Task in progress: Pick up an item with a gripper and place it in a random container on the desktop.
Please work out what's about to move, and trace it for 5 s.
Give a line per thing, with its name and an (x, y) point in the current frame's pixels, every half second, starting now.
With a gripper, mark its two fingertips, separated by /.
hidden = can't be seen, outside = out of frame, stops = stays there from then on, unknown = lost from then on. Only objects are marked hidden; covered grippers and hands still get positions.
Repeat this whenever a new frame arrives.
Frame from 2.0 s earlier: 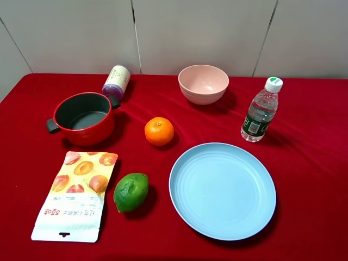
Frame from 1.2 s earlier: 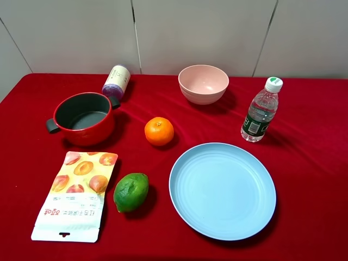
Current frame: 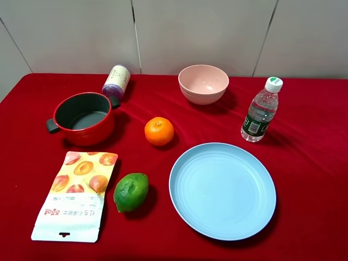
black robot gripper: outside outside (0, 69)/(48, 80) (53, 74)/(96, 89) (98, 84)/(136, 102) (121, 97)/(155, 117) (131, 110)/(163, 131) (140, 119)/(168, 142) (145, 125)/(172, 146) (148, 125)/(173, 144) (149, 125)/(171, 143)

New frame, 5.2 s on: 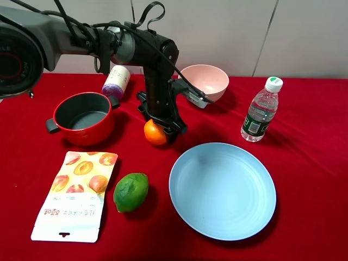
orange tangerine: (158, 130) (156, 126) (154, 117) (158, 100) (139, 87) (101, 87) (70, 84) (68, 89) (75, 101) (84, 109) (94, 119)
black robot gripper: (150, 125)/(170, 142) (147, 119)/(168, 138) (144, 110)/(167, 130) (147, 92)/(173, 112) (128, 80)/(157, 100) (91, 79)/(122, 98) (61, 77)/(93, 94) (59, 83)/(89, 98) (66, 97)/(94, 111) (67, 97)/(97, 112) (66, 96)/(99, 113)

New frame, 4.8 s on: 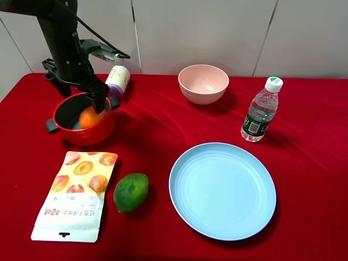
black robot gripper: (66, 96)/(99, 113) (65, 95)/(99, 112) (52, 80)/(90, 98) (31, 65)/(74, 83) (12, 40)/(60, 60) (0, 26)/(45, 45) (0, 57)/(4, 74) outside outside outside outside

